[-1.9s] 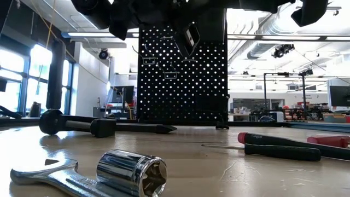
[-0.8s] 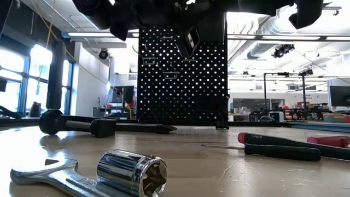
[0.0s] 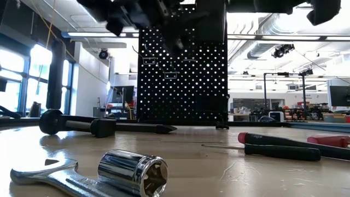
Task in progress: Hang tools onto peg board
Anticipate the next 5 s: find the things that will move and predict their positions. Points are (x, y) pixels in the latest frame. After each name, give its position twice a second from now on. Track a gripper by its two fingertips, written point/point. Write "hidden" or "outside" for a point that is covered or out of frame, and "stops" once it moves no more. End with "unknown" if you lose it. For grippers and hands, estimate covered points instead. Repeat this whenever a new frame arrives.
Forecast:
chrome socket: (133, 173) (132, 173) (132, 173) (132, 173) (132, 173) (132, 173) (132, 173) (132, 173) (133, 173) (154, 165) (180, 155)
silver combination wrench: (74, 181) (74, 181) (74, 181) (74, 181) (74, 181) (74, 181) (74, 181) (74, 181) (74, 181) (121, 175) (180, 168)
robot's left gripper: (206, 4)/outside (138, 31)/(131, 13) (118, 62)/(110, 52) (108, 87)/(99, 76) (107, 85)/(96, 73) (108, 68)/(93, 51) (118, 77)/(84, 51) (152, 105)/(98, 85) (174, 154)/(117, 154) (181, 166)/(165, 169) (194, 162)/(186, 165)
robot's right gripper: (227, 8)/(226, 3) (222, 49)/(221, 43) (218, 73)/(219, 68) (210, 81)/(212, 79) (207, 87)/(211, 86) (204, 86)/(208, 84) (201, 74)/(203, 73) (214, 58)/(213, 57) (217, 58)/(216, 58) (219, 58)/(218, 58) (226, 55)/(223, 55)

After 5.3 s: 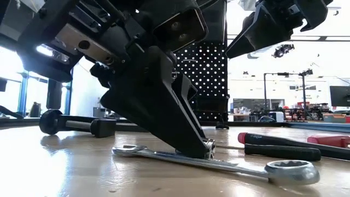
chrome socket: (196, 148) (197, 87) (197, 29) hidden hidden hidden hidden hidden hidden hidden hidden
silver combination wrench: (216, 164) (206, 163) (197, 163) stops
robot's left gripper: (191, 164)/(187, 166) (195, 127)/(190, 126) (208, 17)/(205, 11) outside outside outside outside outside outside outside outside
robot's right gripper: (228, 56)/(224, 56) (230, 55)/(225, 54) (236, 31)/(230, 28) outside outside outside outside outside outside outside outside

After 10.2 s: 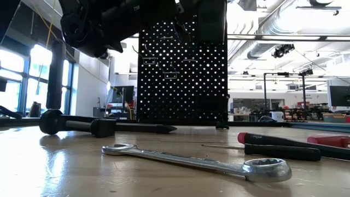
robot's left gripper: outside outside outside outside outside outside (149, 2)/outside (145, 3)/outside outside outside (102, 25)/(91, 12)
robot's right gripper: outside outside outside outside outside (205, 18)/(207, 11) (197, 61)/(199, 57) (205, 83)/(206, 80) (205, 86)/(208, 83) (204, 86)/(208, 82) (201, 80)/(203, 76)

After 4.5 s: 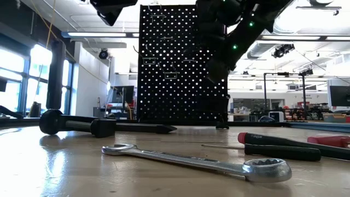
small black hammer: (78, 124) (78, 124) (78, 124) (78, 124) (78, 124) (79, 124) (80, 124) (85, 125) (92, 124) (127, 86) (135, 50)
robot's left gripper: outside (102, 25)/(91, 12) (60, 98)/(48, 97) (63, 97)/(52, 97) (54, 102)/(42, 104) (69, 99)/(55, 102) (81, 107)/(61, 110) (78, 132)/(57, 135) (86, 125)/(72, 126) (118, 92)/(111, 91) (127, 54)/(130, 58)
robot's right gripper: (204, 86)/(208, 82) (201, 80)/(203, 76) (208, 75)/(208, 71) (227, 78)/(224, 73) (229, 75)/(226, 71) (230, 75)/(227, 71) (228, 74)/(225, 70) (229, 74)/(226, 71) (229, 74)/(226, 70) (228, 66)/(226, 61) (231, 57)/(229, 53)

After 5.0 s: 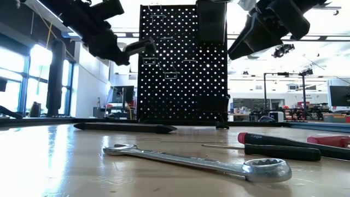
small black hammer: (135, 50) (149, 50) (169, 50) (176, 56) (179, 59) (183, 64) (184, 65) (185, 67) (186, 71) stops
robot's left gripper: (127, 54)/(130, 58) (142, 56)/(147, 58) (166, 57)/(174, 59) (166, 64)/(174, 66) (169, 66)/(177, 67) (173, 75)/(181, 77) (172, 75)/(181, 77) (173, 76)/(182, 79) (170, 80)/(183, 84) (168, 80)/(181, 86) (165, 84)/(178, 90)
robot's right gripper: (231, 57)/(229, 53) (232, 57)/(230, 53) (235, 56)/(234, 52) (236, 55)/(235, 51) (236, 55)/(234, 50) (237, 54)/(235, 49) (238, 55)/(236, 50) (238, 54)/(236, 50) (239, 54)/(237, 50) (241, 53)/(239, 49) (242, 53)/(239, 49)

